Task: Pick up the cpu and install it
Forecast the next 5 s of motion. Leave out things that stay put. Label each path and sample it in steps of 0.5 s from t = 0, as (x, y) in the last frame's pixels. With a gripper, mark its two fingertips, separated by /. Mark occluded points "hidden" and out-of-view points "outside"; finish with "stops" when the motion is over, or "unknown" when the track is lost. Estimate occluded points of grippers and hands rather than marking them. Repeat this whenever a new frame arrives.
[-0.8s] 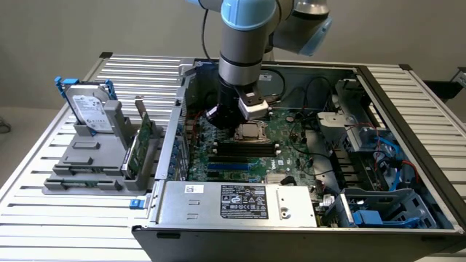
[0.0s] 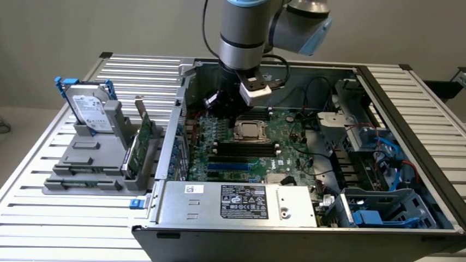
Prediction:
gripper: (231, 125)/(231, 125) (232, 119)/(232, 119) (231, 118)/(232, 118) (231, 118)/(231, 118) (231, 118)/(231, 117) (230, 118)/(231, 118) (230, 118)/(230, 118) (230, 117)/(230, 117) (230, 116)/(230, 116) (229, 114)/(230, 113) (229, 111)/(229, 111)

